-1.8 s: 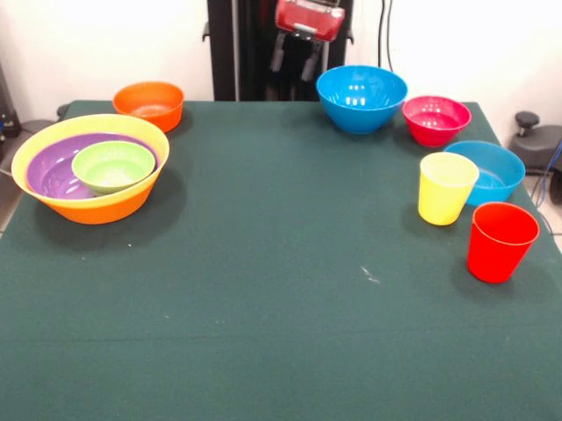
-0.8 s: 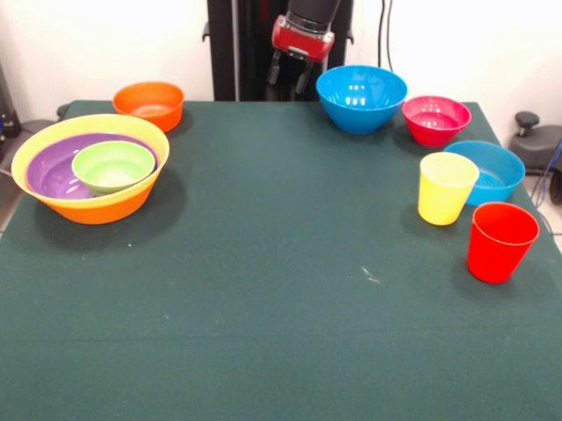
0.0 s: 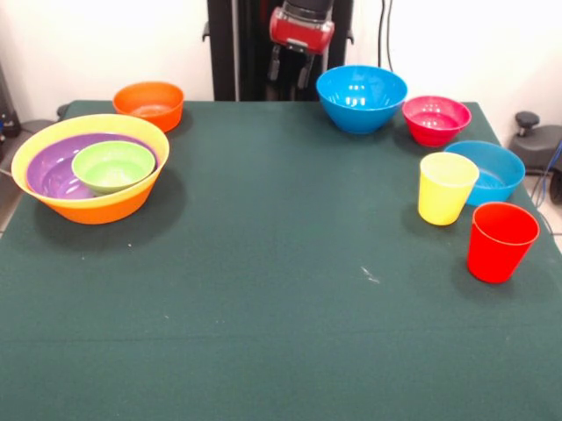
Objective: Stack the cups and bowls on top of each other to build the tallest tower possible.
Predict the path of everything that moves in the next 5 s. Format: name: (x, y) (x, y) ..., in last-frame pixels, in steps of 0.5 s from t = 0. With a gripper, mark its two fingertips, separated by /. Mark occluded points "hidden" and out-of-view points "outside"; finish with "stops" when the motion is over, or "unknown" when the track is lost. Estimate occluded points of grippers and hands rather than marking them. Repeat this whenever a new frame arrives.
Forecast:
large blue bowl: (361, 98) (361, 98) (361, 98) (361, 98) (361, 98) (348, 92) (335, 87) stops
gripper: (302, 88)/(281, 82) (301, 64)/(278, 57) (317, 61)/(293, 55) (338, 78)/(315, 71) (327, 95)/(306, 87) (318, 107)/(297, 99) (313, 113)/(292, 104) (311, 113)/(290, 104) (308, 112)/(290, 104) (298, 108)/(298, 108) (298, 108)/(298, 108)

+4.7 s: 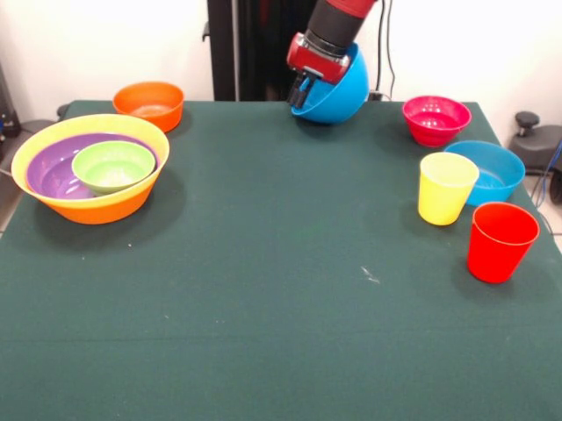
large blue bowl: (335, 87) (334, 86) (334, 85) (346, 86) (358, 91) stops
gripper: (298, 108)/(298, 108) (297, 108)/(297, 108) (292, 109)/(292, 109) (292, 109)/(292, 109) (304, 115)/(282, 105) (304, 115)/(283, 105) (323, 102)/(300, 93) (352, 81)/(327, 75) (377, 77)/(352, 72) (383, 86)/(359, 81) (358, 95)/(336, 89)

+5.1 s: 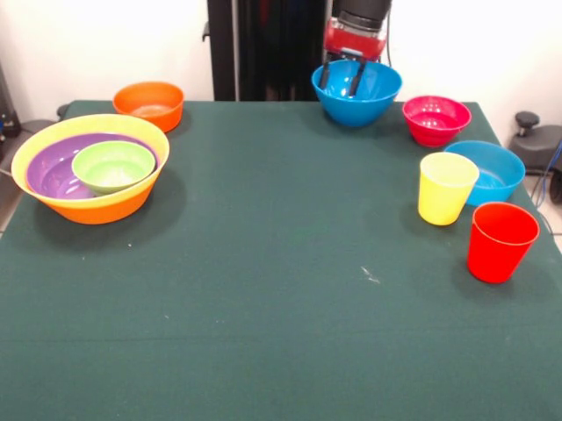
large blue bowl: (357, 92) (342, 90) stops
gripper: (351, 96)/(330, 91) (339, 96)/(317, 91) (339, 92)/(317, 87) (339, 85)/(316, 79) (335, 79)/(311, 72) (332, 77)/(310, 71) (324, 74)/(302, 68) (316, 71)/(294, 66) (315, 75)/(293, 69) (315, 78)/(294, 73) (312, 87)/(291, 82)

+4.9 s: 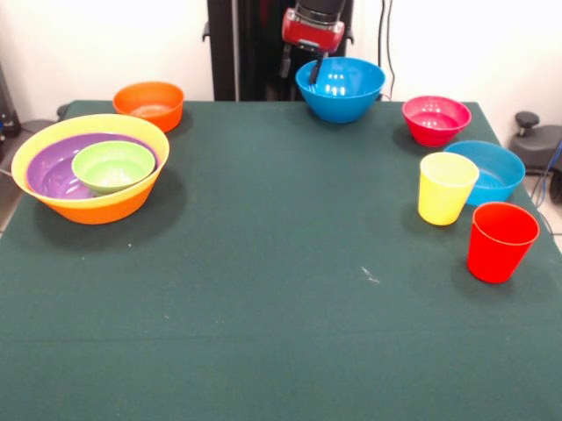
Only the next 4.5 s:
large blue bowl: (341, 89) (340, 87) (338, 86) (338, 86) (324, 90) (295, 101) (277, 111) stops
gripper: (313, 84)/(292, 79) (312, 89)/(291, 83) (308, 88)/(295, 85) (305, 88)/(300, 87) (304, 88)/(298, 87) (257, 102)/(254, 101) (241, 116)/(238, 115) (240, 116)/(237, 116) (238, 118)/(235, 117) (237, 114)/(234, 113)

